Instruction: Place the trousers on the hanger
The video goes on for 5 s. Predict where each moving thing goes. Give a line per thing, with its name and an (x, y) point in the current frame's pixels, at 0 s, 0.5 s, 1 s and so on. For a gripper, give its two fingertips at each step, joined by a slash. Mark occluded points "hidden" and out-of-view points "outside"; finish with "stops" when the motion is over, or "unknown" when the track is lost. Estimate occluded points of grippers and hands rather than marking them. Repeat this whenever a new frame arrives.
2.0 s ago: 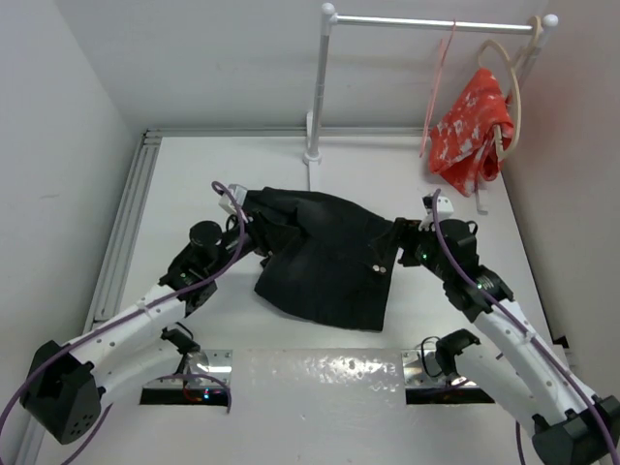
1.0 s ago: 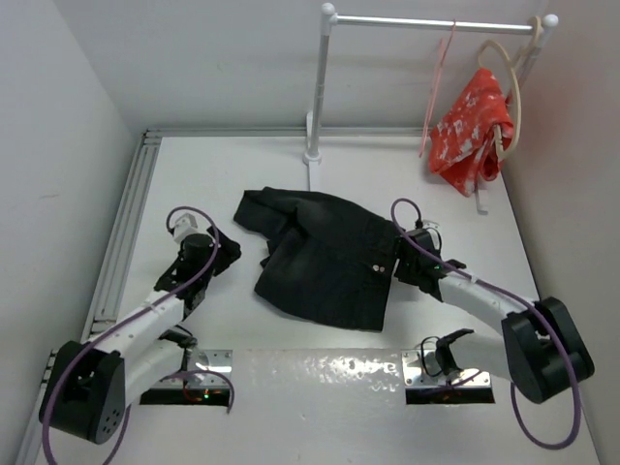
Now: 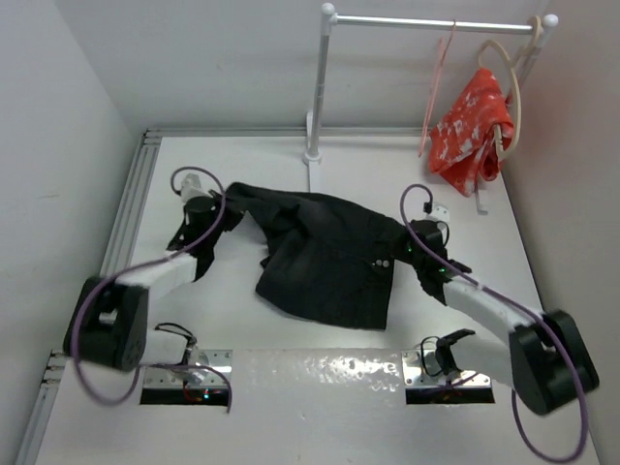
black trousers: (325, 253) (298, 214) (313, 255) (314, 257) (314, 257) (314, 257) (319, 254) (320, 248) (317, 244) (318, 255) (311, 259)
robot's left gripper: (245, 205)/(247, 203) (173, 147)/(175, 145) (216, 175)/(236, 161) (241, 243)/(243, 242) (238, 283)/(251, 280) (240, 294)/(253, 293) (243, 253)/(245, 252) (168, 174)/(170, 172) (146, 143)/(148, 141) (109, 241)/(134, 210) (192, 181)/(205, 173)
robot's right gripper: (394, 242)/(394, 242) (429, 203)/(429, 203) (435, 234)/(435, 234) (416, 235)/(416, 235) (395, 246)/(398, 247) (394, 247)/(399, 248) (395, 246)/(401, 247) (397, 246)/(404, 247) (400, 246)/(407, 247) (401, 247)/(412, 250) (419, 237)/(419, 237)

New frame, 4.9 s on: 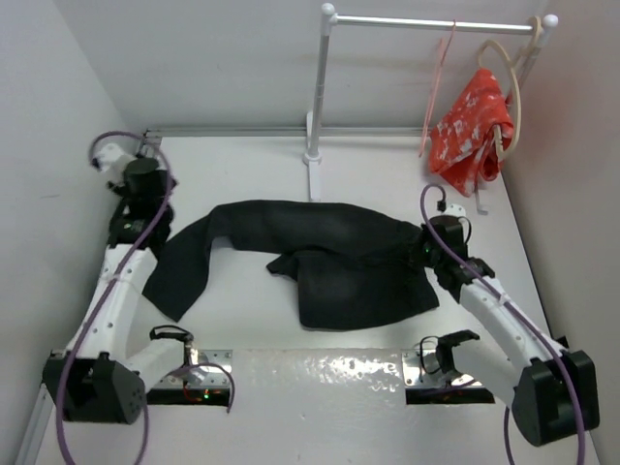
black trousers: (311, 259) (311, 258) (311, 258) (325, 253) (327, 253) (325, 253) (325, 253) (325, 248) (324, 243) stops
robot's left gripper: (150, 184)/(162, 173) (278, 217)/(290, 215) (284, 268)/(301, 270) (272, 268)/(298, 271) (220, 241)/(242, 228) (156, 261)/(169, 239) (135, 271)/(149, 249) (147, 234)/(149, 232) (155, 174)/(165, 166) (181, 176)/(183, 175) (276, 261)/(286, 259)
robot's right gripper: (413, 248)/(413, 248) (433, 228)/(452, 245) (423, 239)/(425, 242) (452, 189)/(470, 209) (422, 227)/(422, 227) (399, 247)/(399, 248) (392, 253)/(393, 253) (391, 255)/(392, 256) (396, 254)/(397, 254) stops

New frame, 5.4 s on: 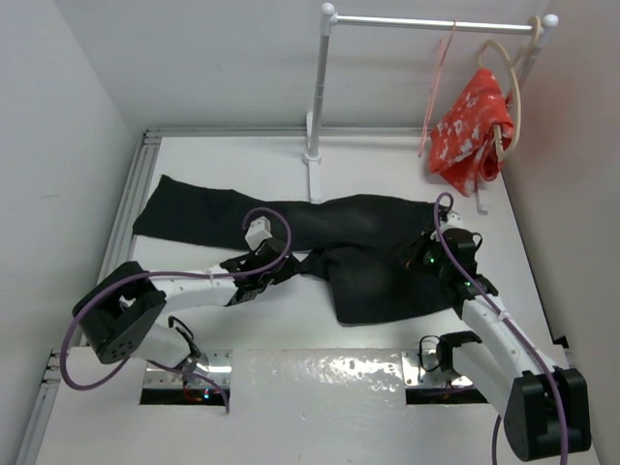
black trousers: (321, 241) (321, 241) (315, 245) (310, 249) (306, 254) (304, 259) (304, 259) (304, 259) (304, 259) (304, 258) (295, 253)
robot's left gripper: (287, 268)/(299, 263) (303, 267)/(306, 265) (277, 232)/(279, 231) (201, 238)/(203, 236) (121, 252)/(122, 249) (135, 229)/(148, 219) (224, 239)/(232, 239) (212, 184)/(223, 182) (206, 193)/(216, 192) (207, 199)/(218, 199) (189, 200)/(200, 197)
robot's right gripper: (397, 251)/(397, 251) (396, 252)/(396, 252) (410, 251)/(426, 258) (436, 264)/(455, 280) (438, 263)/(458, 282) (436, 259)/(436, 259) (366, 260)/(370, 260) (255, 277)/(256, 277) (208, 302)/(217, 295) (198, 289)/(198, 289) (173, 254)/(194, 245)

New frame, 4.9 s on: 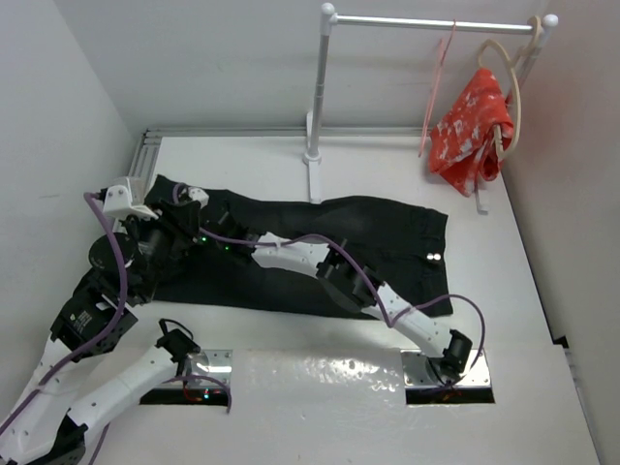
black trousers: (295, 253) (295, 253) (292, 254) (292, 254) (304, 248) (314, 248) stops
robot's left gripper: (193, 201)/(203, 199) (204, 195)/(215, 193) (282, 253)/(284, 253) (314, 272)/(317, 273) (310, 277)/(315, 279) (280, 244)/(291, 243) (241, 243)/(243, 242) (204, 267)/(217, 258) (203, 258)/(214, 251) (202, 258)/(210, 253) (201, 246)/(203, 245)
robot's right gripper: (161, 249)/(177, 241) (268, 239)/(268, 239) (432, 250)/(443, 256) (433, 242)/(450, 259) (445, 235)/(445, 235) (465, 214)/(483, 235) (400, 246)/(400, 246) (388, 249)/(388, 250) (383, 253)/(384, 254) stops

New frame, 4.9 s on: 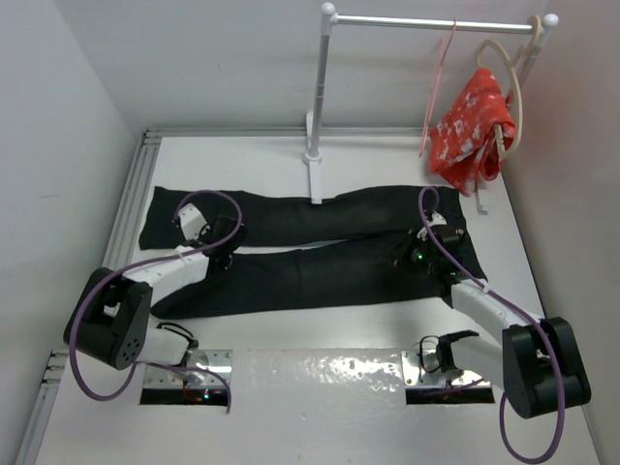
robot's left gripper: (203, 254)/(205, 253) (165, 231)/(166, 230) (129, 226)/(135, 219) (135, 260)/(136, 258) (141, 304)/(146, 293) (141, 313)/(146, 299) (144, 305)/(144, 303) (144, 273)/(145, 271) (155, 263)/(155, 261) (154, 257)/(155, 255) (148, 250)/(149, 248)
robot's right gripper: (382, 254)/(382, 254) (382, 254)/(382, 254) (380, 255)/(380, 255) (379, 253)/(379, 253) (377, 253)/(378, 253) (378, 253)/(378, 253) (380, 250)/(385, 252) (427, 254)/(438, 262) (467, 287)/(477, 305) (466, 282)/(466, 282) (494, 267)/(494, 267)

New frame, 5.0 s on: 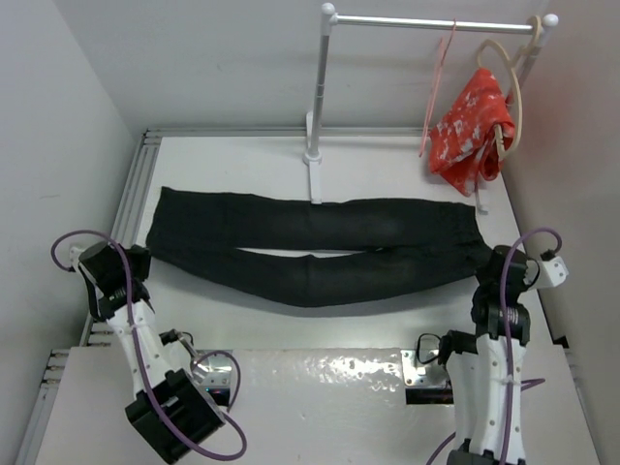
black trousers: (318, 246) (320, 244) (322, 240) (324, 234) (322, 228) (322, 222) stops
robot's left gripper: (148, 250)/(148, 248) (138, 249)/(139, 247) (144, 228)/(145, 225) (154, 208)/(155, 206) (163, 192)/(164, 191) (165, 183)/(168, 180) (152, 195)/(162, 184) (171, 251)/(181, 237) (178, 245)/(186, 228) (181, 241)/(183, 237) (173, 241)/(179, 224)
robot's right gripper: (494, 268)/(494, 268) (499, 264)/(499, 264) (490, 230)/(490, 230) (486, 212)/(486, 212) (477, 205)/(478, 205) (477, 188)/(480, 193) (464, 195)/(472, 210) (443, 235)/(443, 236) (433, 241)/(434, 243) (430, 240)/(432, 243) (426, 239)/(428, 241)

